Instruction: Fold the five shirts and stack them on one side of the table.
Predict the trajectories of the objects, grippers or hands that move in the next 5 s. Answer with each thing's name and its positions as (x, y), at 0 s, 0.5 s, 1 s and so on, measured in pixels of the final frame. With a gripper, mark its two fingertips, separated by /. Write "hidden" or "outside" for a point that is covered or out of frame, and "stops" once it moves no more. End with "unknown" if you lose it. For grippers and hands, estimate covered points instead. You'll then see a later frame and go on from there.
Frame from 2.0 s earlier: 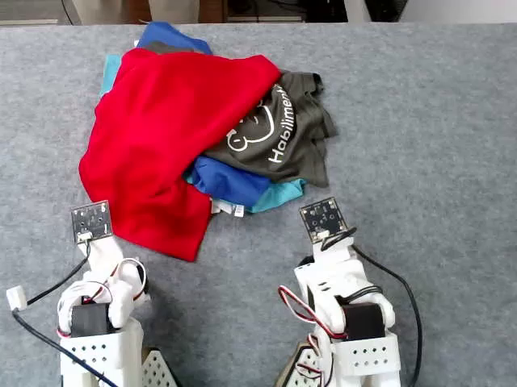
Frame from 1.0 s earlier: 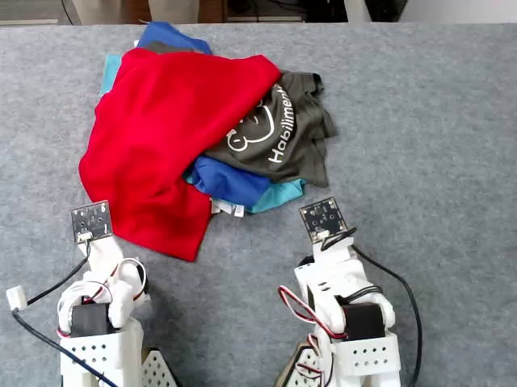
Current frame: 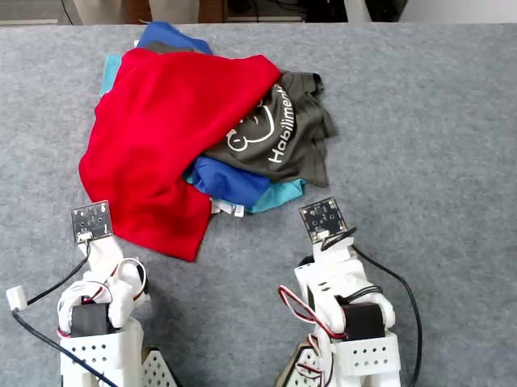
right gripper: (312, 266)/(320, 264) (312, 266)/(320, 264) (312, 266)/(320, 264) (312, 266)/(320, 264) (312, 266)/(320, 264) (312, 266)/(320, 264) (312, 266)/(320, 264) (312, 266)/(320, 264) (312, 266)/(320, 264) (308, 258)/(317, 255) (297, 239)/(309, 235)

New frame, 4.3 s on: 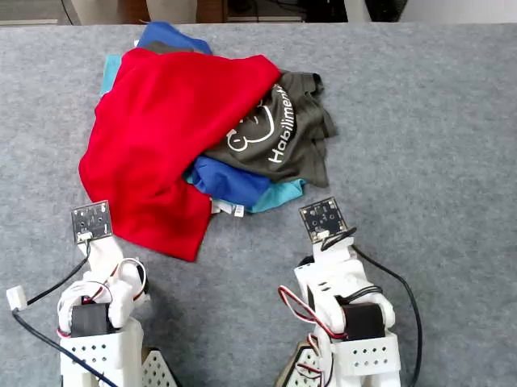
red shirt: (162, 143) (162, 143) (162, 143) (162, 143) (162, 143) (162, 143) (162, 143) (164, 145) (164, 145) (165, 146) (183, 132)
left gripper: (126, 273)/(134, 273) (123, 274)/(131, 273) (119, 275)/(127, 274) (113, 275)/(122, 274) (99, 273)/(107, 271) (85, 270)/(93, 268) (79, 271)/(87, 268) (63, 258)/(74, 252) (61, 263)/(99, 253) (53, 274)/(86, 260) (50, 278)/(82, 262)
right gripper: (312, 266)/(320, 264) (301, 246)/(312, 243) (291, 227)/(304, 222) (275, 206)/(290, 200) (234, 179)/(252, 170) (194, 152)/(214, 141) (185, 132)/(194, 127) (242, 77)/(252, 73) (254, 85)/(283, 74) (192, 141)/(211, 132) (200, 119)/(212, 113)

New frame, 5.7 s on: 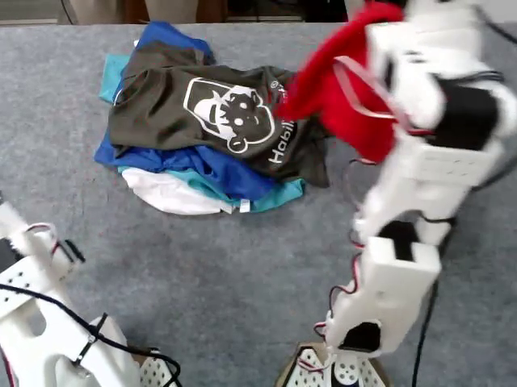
red shirt: (364, 87) (401, 157) (380, 186) stops
olive-gray printed shirt: (222, 114) (222, 114) (221, 114) (196, 114) (90, 127) (18, 160) (45, 132) (53, 121) (43, 109) hidden (47, 109)
royal blue shirt: (184, 125) (184, 125) (182, 123) (159, 117) (75, 118) (10, 155) (55, 157) (63, 157) (52, 140) hidden (85, 121)
turquoise shirt: (198, 143) (198, 143) (197, 143) (178, 145) (91, 167) (11, 192) (49, 190) (69, 188) (54, 182) (13, 220) (56, 166)
white shirt: (182, 147) (182, 147) (181, 147) (178, 146) (170, 143) (169, 142) (171, 142) (174, 140) (140, 133) (69, 136) (53, 171)
left gripper: (51, 277)/(84, 260) (110, 201)/(151, 196) (158, 148)/(192, 150) (134, 136)/(146, 137) (18, 113)/(26, 110) outside (128, 117)/(168, 113) (150, 143)/(175, 143) (101, 129)/(111, 129) outside outside
right gripper: (384, 60)/(393, 62) (421, 121)/(429, 124) (381, 168)/(389, 171) (376, 176)/(385, 178) stops

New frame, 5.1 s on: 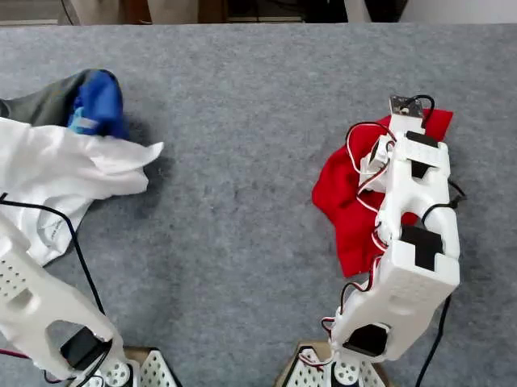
red shirt: (380, 187) (380, 187) (372, 190) (340, 189) (308, 188) (305, 192) (322, 201) (333, 204) (332, 202) (338, 197) (355, 195)
royal blue shirt: (85, 121) (107, 123) stops
turquoise shirt: (69, 149) (81, 149) stops
white shirt: (53, 179) (58, 187) (57, 189) stops
left gripper: outside outside outside outside (90, 216)/(136, 203) (97, 221)/(142, 211) (107, 230)/(152, 224) (112, 236)/(157, 233) (110, 239)/(153, 237) (108, 240)/(151, 237) (120, 233)/(164, 227)
right gripper: (376, 176)/(385, 178) (376, 176)/(385, 178) (355, 182)/(364, 184) (354, 184)/(362, 185) (353, 186)/(361, 187) (365, 186)/(378, 188) (385, 185)/(408, 191) (386, 187)/(409, 193) (356, 196)/(371, 196) (365, 195)/(374, 194) (450, 199)/(457, 204)

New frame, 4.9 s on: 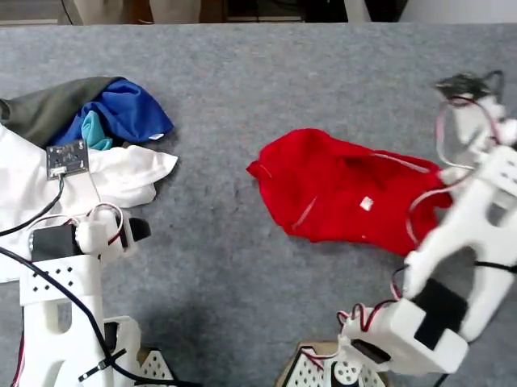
red shirt: (354, 192) (362, 210) (368, 211) (366, 212) (351, 211) (303, 206) (287, 211) (270, 236) (270, 241) (269, 242) (278, 245)
left gripper: (107, 237)/(150, 229) (174, 214)/(221, 220) (250, 206)/(287, 221) (296, 201)/(321, 216) (297, 199)/(305, 203) (236, 203)/(243, 207) (187, 211)/(195, 214) (128, 230)/(136, 232) (122, 249)/(130, 250) (122, 258)/(130, 259) (124, 256)/(132, 258)
right gripper: (443, 193)/(451, 198) (477, 223)/(482, 229) (487, 222)/(493, 228) (466, 207)/(476, 214) (401, 171)/(418, 177) (323, 174)/(346, 165) (336, 177)/(352, 171) (391, 179)/(407, 179) (377, 179)/(393, 177) (316, 178)/(331, 169) (362, 201)/(371, 195)

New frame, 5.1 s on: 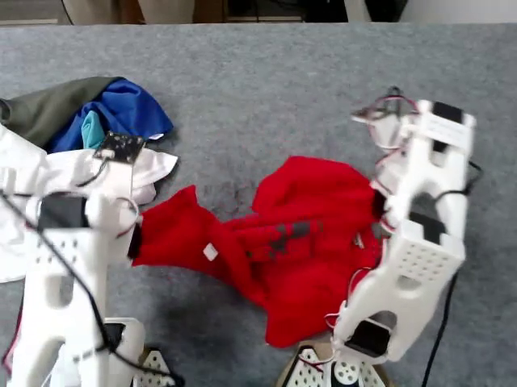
red shirt: (280, 245) (291, 250) (287, 251) (286, 251) (287, 249) (293, 236) (300, 223) stops
left gripper: (124, 255)/(132, 257) (120, 274)/(128, 277) (117, 274)/(125, 277) (116, 274)/(124, 277) (112, 271)/(123, 272) (109, 253)/(135, 251) (105, 236)/(146, 229) (144, 213)/(189, 210) (200, 191)/(239, 194) (207, 187)/(232, 191) (214, 184)/(225, 187)
right gripper: (376, 206)/(384, 202) (403, 240)/(410, 237) (401, 204)/(416, 199) (314, 160)/(332, 153) (322, 160)/(331, 156) (364, 141)/(373, 140) (406, 122)/(414, 124) (420, 123)/(427, 127) (415, 135)/(423, 138) (413, 134)/(421, 137) (411, 133)/(419, 136)

